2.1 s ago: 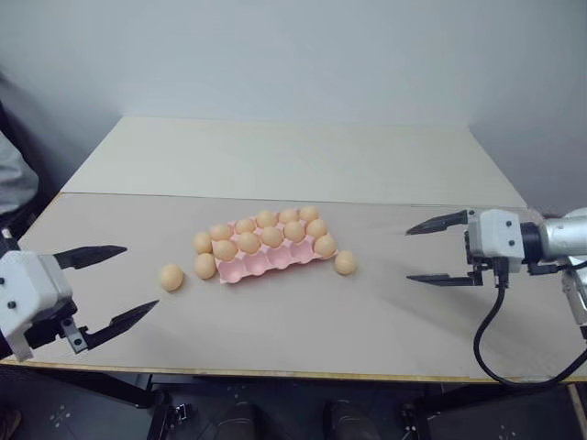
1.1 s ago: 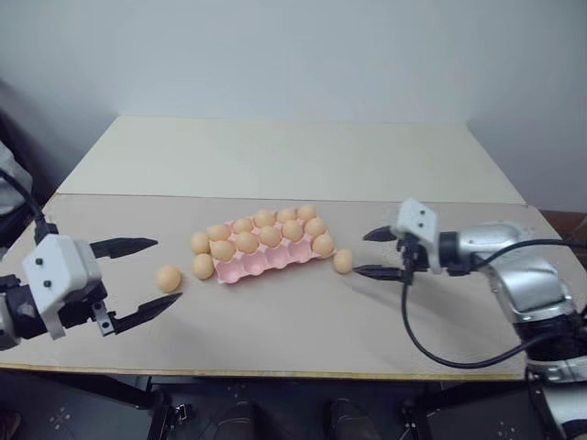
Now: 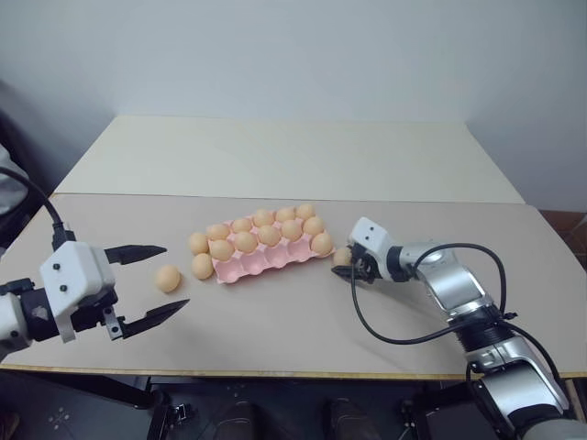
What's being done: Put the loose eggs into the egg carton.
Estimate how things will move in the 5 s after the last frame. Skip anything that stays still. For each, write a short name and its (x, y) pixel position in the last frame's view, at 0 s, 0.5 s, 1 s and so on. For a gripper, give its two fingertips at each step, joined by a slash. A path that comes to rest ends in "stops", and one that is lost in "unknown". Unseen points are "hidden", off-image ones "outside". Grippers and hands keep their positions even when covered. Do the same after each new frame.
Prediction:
tan egg: (343, 258) (348, 236) (315, 240) (302, 249) stops
tan egg: (168, 278) (168, 278) (168, 278) (168, 278) (168, 278) (168, 278) (168, 278) (170, 276) (185, 271) (223, 256) (261, 241)
left gripper: (168, 249)/(190, 299) (162, 246)/(185, 295) (157, 249)/(181, 298) (151, 253)/(176, 302) (124, 270)/(154, 314) (123, 273)/(155, 306) (147, 263)/(177, 285) (166, 262)/(190, 278) (190, 258)/(209, 274) (233, 244)/(246, 263) (276, 231)/(283, 253)
right gripper: (346, 247)/(331, 269) (349, 224)/(335, 248) (313, 219)/(300, 251) (301, 217)/(288, 254) (331, 241)/(328, 284) (351, 259)/(352, 304) (355, 257)/(354, 302) (360, 251)/(355, 295) (363, 248)/(356, 292) (369, 246)/(357, 290) (374, 244)/(359, 288)

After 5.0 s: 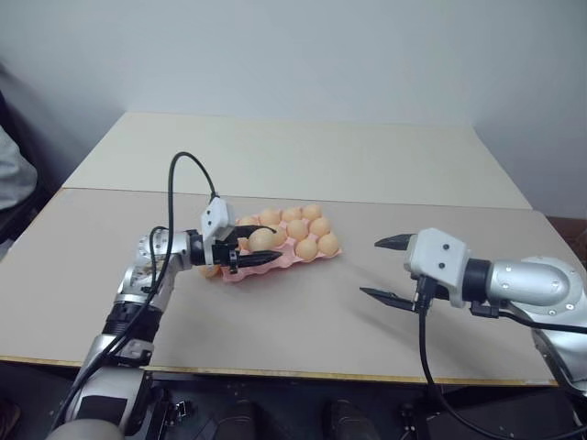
tan egg: (261, 241) (272, 244) (276, 249) (279, 254) stops
tan egg: (205, 266) (205, 266) (205, 266) (205, 266) (206, 265) (210, 263) (210, 263) (209, 262) (196, 261) (208, 253) (253, 248)
left gripper: (276, 231)/(283, 253) (244, 240)/(255, 266) (194, 253)/(213, 282) (144, 266)/(171, 299) (131, 270)/(163, 302) (147, 265)/(173, 294) (191, 256)/(208, 284) (203, 252)/(219, 274) (196, 250)/(214, 271) (211, 240)/(227, 263) (258, 231)/(267, 258)
right gripper: (374, 244)/(359, 288) (370, 245)/(357, 290) (362, 248)/(353, 295) (355, 250)/(349, 299) (349, 247)/(349, 295) (353, 249)/(352, 298) (362, 246)/(355, 295) (366, 244)/(357, 292) stops

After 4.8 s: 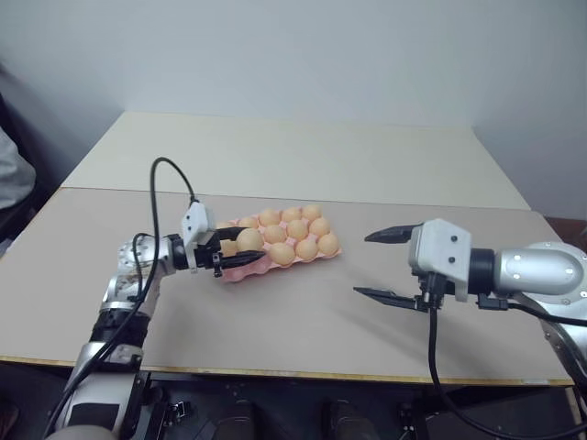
tan egg: (249, 241) (258, 258) stops
tan egg: hidden hidden hidden (203, 241) (205, 240) (205, 240) (206, 240) (192, 241) (192, 235) (219, 243) (230, 255)
left gripper: (254, 229)/(266, 253) (264, 234)/(270, 265) (206, 237)/(220, 271) (154, 240)/(177, 275) (163, 235)/(186, 263) (186, 230)/(207, 255) (205, 228)/(220, 250) (195, 230)/(209, 246) (201, 222)/(212, 244) (230, 230)/(236, 255) (219, 232)/(227, 263)
right gripper: (364, 239)/(353, 288) (369, 246)/(357, 294) (368, 244)/(357, 293) (363, 245)/(355, 293) (363, 245)/(354, 293) (368, 245)/(357, 292) (374, 244)/(361, 288) stops

